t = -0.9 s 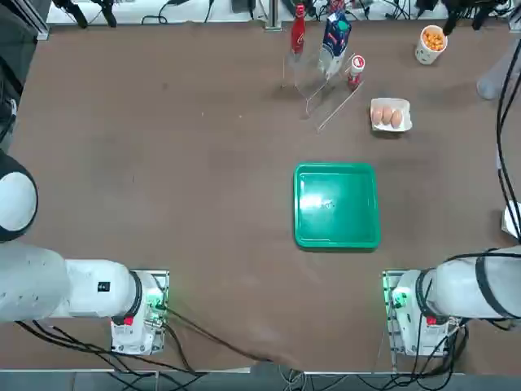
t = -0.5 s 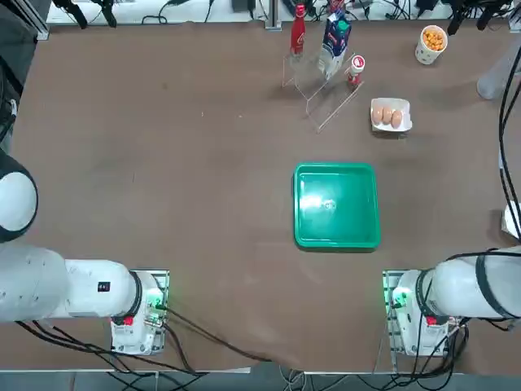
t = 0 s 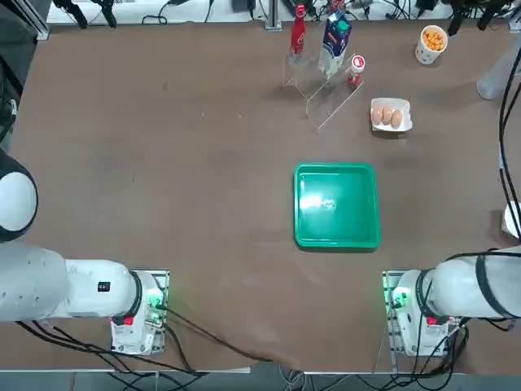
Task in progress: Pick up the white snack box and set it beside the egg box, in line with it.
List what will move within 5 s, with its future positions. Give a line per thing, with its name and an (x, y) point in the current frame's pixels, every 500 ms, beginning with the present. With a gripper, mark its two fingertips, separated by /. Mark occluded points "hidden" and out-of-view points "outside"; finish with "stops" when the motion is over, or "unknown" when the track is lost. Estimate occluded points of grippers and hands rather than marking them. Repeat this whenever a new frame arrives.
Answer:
white snack box: (519, 221) (519, 221) (519, 221) (519, 221) (519, 221) (519, 221) (519, 221) (519, 224) hidden (497, 115) (453, 109)
right gripper: (453, 33)/(481, 29) (488, 83)/(507, 81) (504, 137)/(519, 136) (499, 185)/(519, 184) (492, 201)/(516, 200) (493, 210)/(510, 211) (496, 216)/(505, 218) (501, 218)/(508, 219) (511, 180)/(519, 181) (475, 109)/(481, 107) (434, 105)/(441, 103)

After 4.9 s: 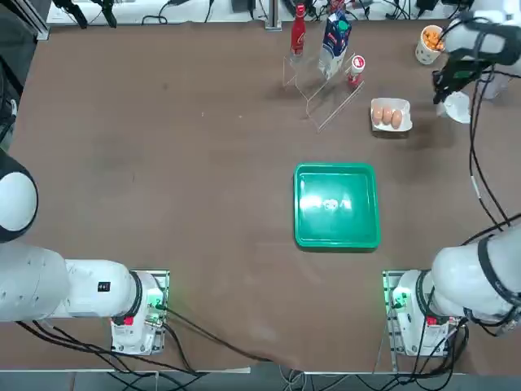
white snack box: (454, 107) (449, 115) (444, 113) stops
right gripper: (436, 103)/(442, 101) (431, 113)/(436, 111) (427, 112)/(432, 109) (422, 111)/(434, 108) (417, 111)/(435, 107) (420, 81)/(443, 80) (430, 39)/(456, 43) (438, 11)/(467, 14) (422, 28)/(451, 25) (428, 33)/(457, 31) (432, 32)/(462, 31)

